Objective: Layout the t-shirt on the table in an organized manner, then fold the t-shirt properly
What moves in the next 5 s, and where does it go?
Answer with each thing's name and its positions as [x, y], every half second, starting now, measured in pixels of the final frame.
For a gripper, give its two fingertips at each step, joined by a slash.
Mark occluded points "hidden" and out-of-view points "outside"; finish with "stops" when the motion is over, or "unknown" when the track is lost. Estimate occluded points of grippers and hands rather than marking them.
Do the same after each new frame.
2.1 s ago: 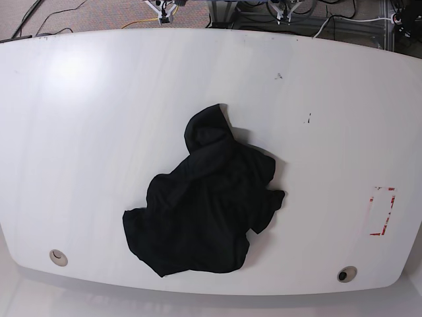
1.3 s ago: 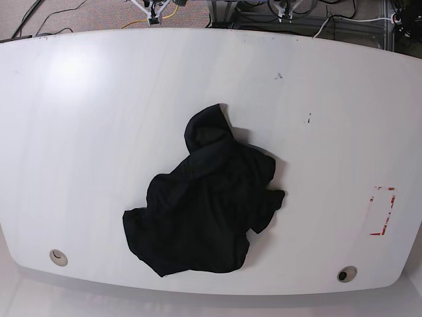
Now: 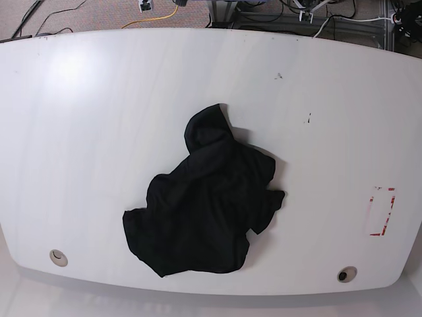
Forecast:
robot's left gripper: [305, 10]/[304, 10] [302, 11]/[301, 11] [302, 15]/[301, 15] [304, 1]/[303, 1] outside outside outside outside [350, 20]/[349, 19] [352, 42]/[350, 42] [353, 61]/[352, 60]
robot's right gripper: outside [163, 2]/[162, 2] [162, 2]/[161, 2] outside outside outside outside outside [137, 1]/[136, 1] [132, 11]/[131, 11] [118, 39]/[117, 39]

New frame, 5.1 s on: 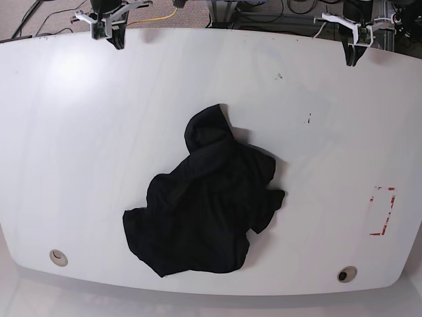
robot's left gripper: [354, 65]/[352, 65] [350, 94]/[349, 94] [349, 108]/[337, 108] [357, 132]/[336, 131] [360, 140]/[336, 140] [363, 142]/[339, 141] stops
robot's right gripper: [119, 46]/[118, 46] [128, 86]/[127, 86] [133, 111]/[132, 111] [187, 123]/[172, 131] [197, 138]/[182, 146] [196, 167]/[182, 174] [190, 181]/[177, 188] [193, 174]/[181, 183] [191, 182]/[180, 191] [196, 173]/[185, 183] [194, 170]/[184, 180]

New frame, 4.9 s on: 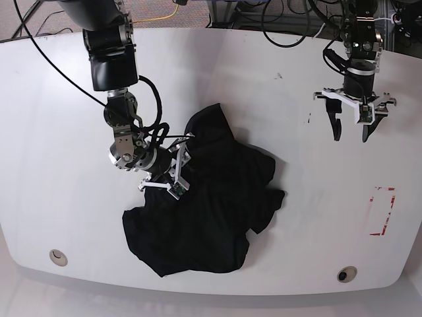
black t-shirt: [204, 201] [204, 201] [203, 200] [201, 200] [193, 199] [178, 191] [169, 184] stops
robot's left gripper: [363, 142]/[340, 141] [363, 143]/[340, 142] [363, 142]/[340, 141] [364, 146]/[340, 146] [364, 150]/[340, 149] [345, 148]/[322, 145] [321, 161]/[299, 158] [292, 177]/[270, 173] [273, 179]/[253, 174] [271, 177]/[251, 171] [271, 181]/[252, 175]
robot's right gripper: [194, 170]/[184, 180] [194, 169]/[184, 179] [189, 165]/[186, 168] [177, 166]/[176, 167] [126, 169]/[125, 169] [95, 157]/[94, 158] [88, 154]/[87, 154] stops

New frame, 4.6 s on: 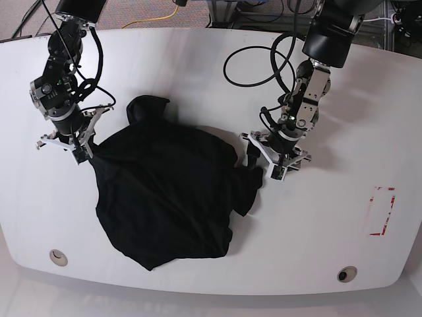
black t-shirt: [169, 184] [168, 184] [166, 184] [166, 184] [167, 184] [174, 181] [183, 176] [190, 173] [191, 175] [193, 177] [192, 171]
robot's left gripper: [271, 178]/[251, 172] [269, 182]/[249, 175] [264, 185]/[244, 178] [258, 183]/[249, 179] [257, 184]/[253, 182] [258, 183]/[256, 183] [301, 193]/[299, 193] [328, 202]/[326, 202] [346, 201]/[344, 200] [348, 184]/[347, 183] [348, 173]/[346, 173]
robot's right gripper: [88, 153]/[87, 153] [88, 154]/[87, 155] [88, 154]/[87, 155] [88, 154]/[87, 155] [88, 154]/[87, 155] [88, 155]/[87, 155] [73, 151]/[72, 152] [52, 160]/[51, 160] [47, 169]/[46, 169] [50, 159]/[49, 160] [57, 141]/[56, 141]

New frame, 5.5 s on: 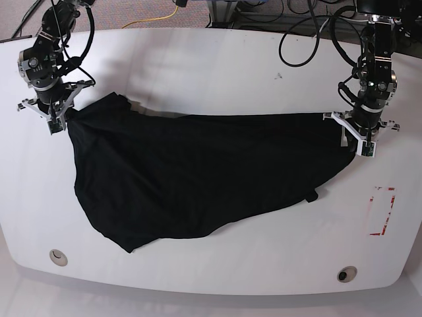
robot's left gripper: [354, 155]/[352, 155] [366, 162]/[344, 160] [373, 188]/[342, 187] [370, 182]/[338, 179] [362, 146]/[330, 140] [364, 139]/[332, 136] [363, 140]/[331, 136] [363, 140]/[331, 136] [363, 140]/[331, 137] [364, 140]/[332, 136] [358, 131]/[328, 125]
robot's right gripper: [63, 121]/[62, 121] [80, 129]/[45, 137] [83, 138]/[43, 146] [100, 110]/[62, 114] [96, 115]/[60, 118] [82, 124]/[52, 119] [81, 118]/[51, 113] [99, 114]/[69, 110] [95, 114]/[80, 112] [96, 115]/[95, 115] [97, 116]/[95, 116]

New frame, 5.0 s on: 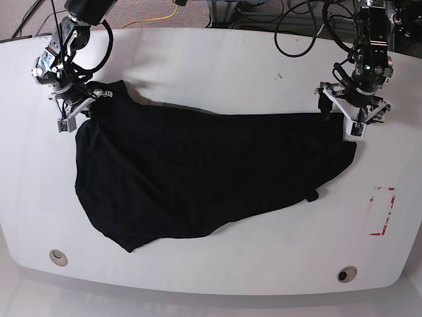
robot's left gripper: [358, 131]/[328, 125] [355, 133]/[324, 128] [348, 134]/[318, 129] [333, 132]/[324, 130] [333, 132]/[328, 131] [332, 129]/[331, 129] [337, 134]/[336, 133] [338, 133]/[337, 133] [339, 127]/[326, 123] [361, 120]/[332, 114] [354, 117]/[326, 110]

